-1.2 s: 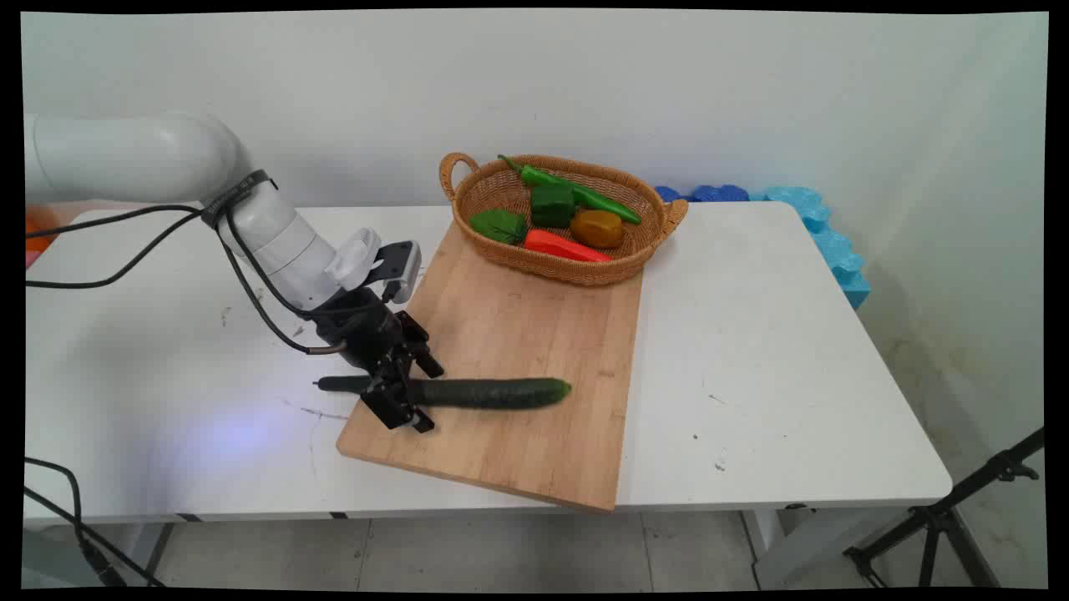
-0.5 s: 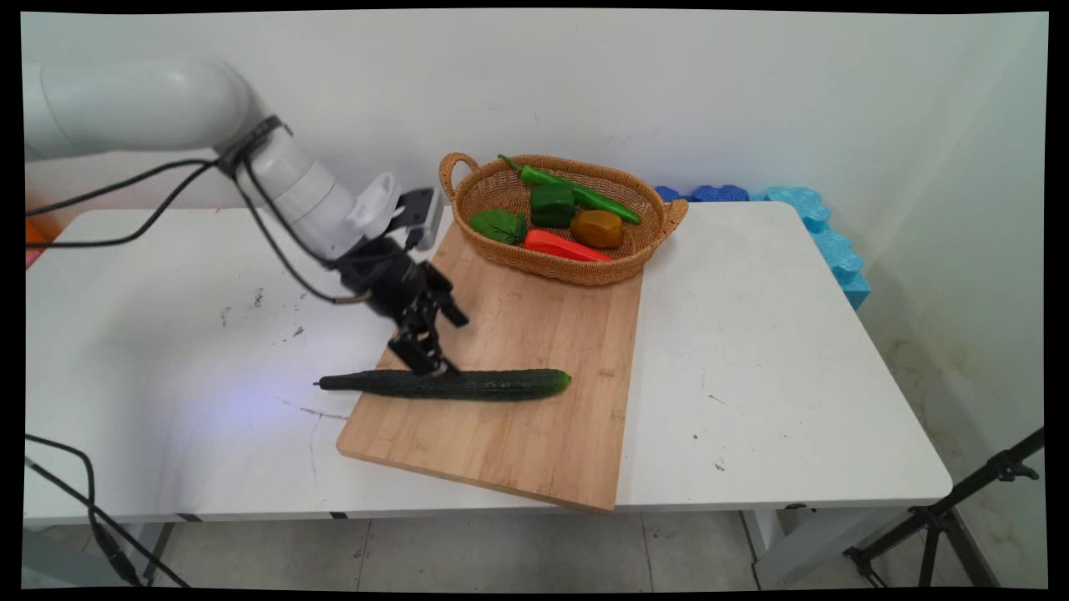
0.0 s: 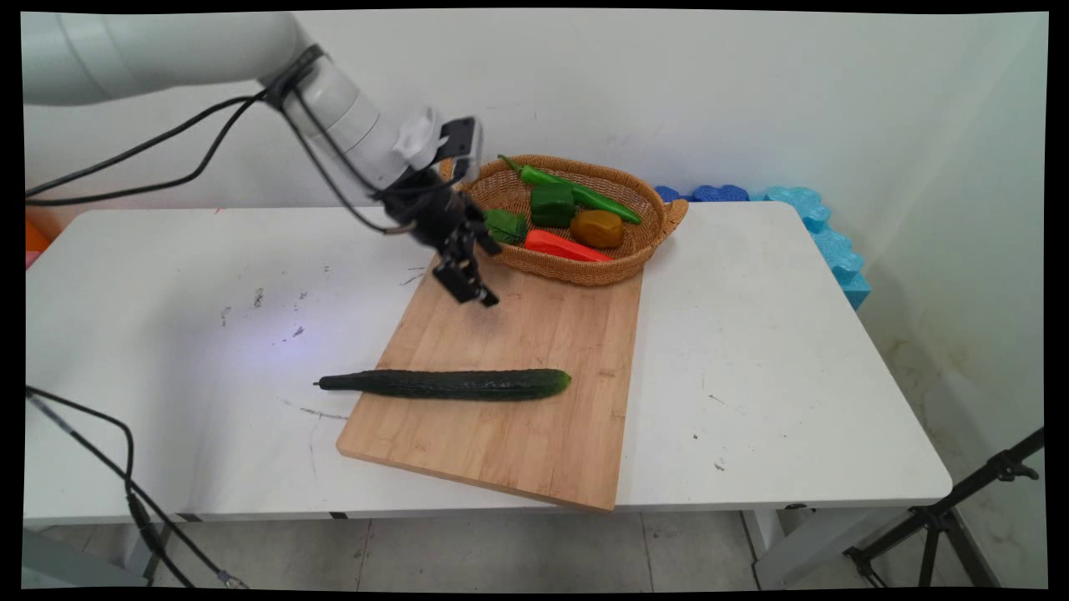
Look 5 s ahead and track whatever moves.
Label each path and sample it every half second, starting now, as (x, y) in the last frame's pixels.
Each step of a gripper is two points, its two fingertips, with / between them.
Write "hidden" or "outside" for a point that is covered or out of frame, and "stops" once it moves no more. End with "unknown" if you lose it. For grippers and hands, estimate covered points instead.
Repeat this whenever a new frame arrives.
brown potato: (596, 229) (596, 229) (596, 229) (596, 229) (596, 229) (596, 229) (595, 218) (587, 204) (568, 212) (543, 241) (525, 282)
black robot gripper: (491, 302)/(496, 250) (526, 252)/(527, 204) (560, 226)/(560, 180) (586, 227)/(585, 183) (598, 240)/(598, 198) (603, 243)/(602, 208) (605, 231)/(603, 202) (600, 215)/(597, 186) (583, 224)/(580, 194) (558, 254)/(555, 222) (539, 295)/(538, 262)

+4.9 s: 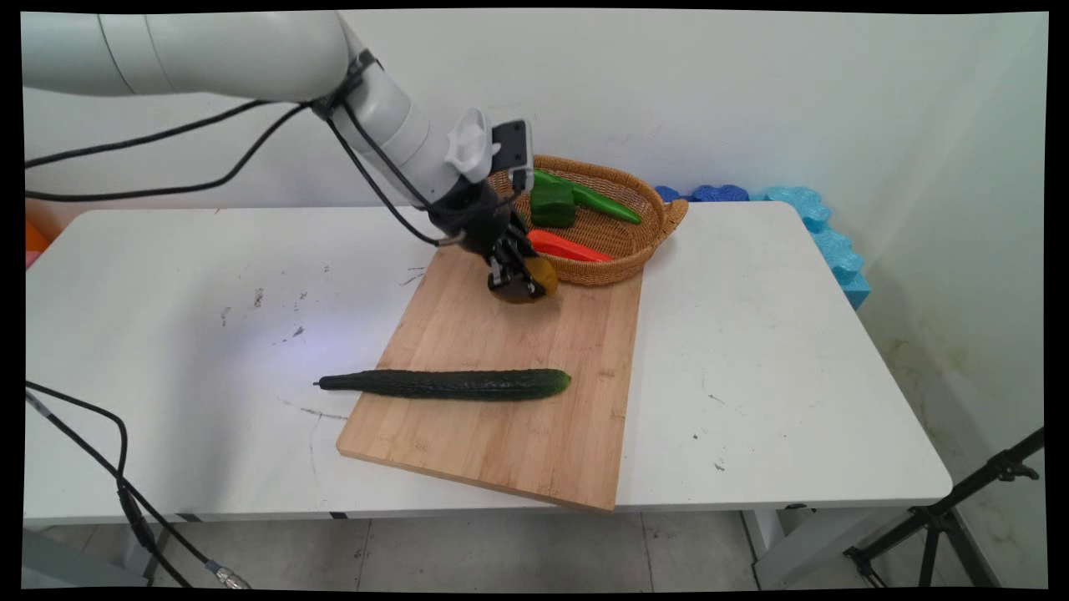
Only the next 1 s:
brown potato: (523, 279) (535, 303) (546, 324)
black robot gripper: (538, 292)/(536, 259) (549, 316)/(549, 282) (560, 337)/(560, 302)

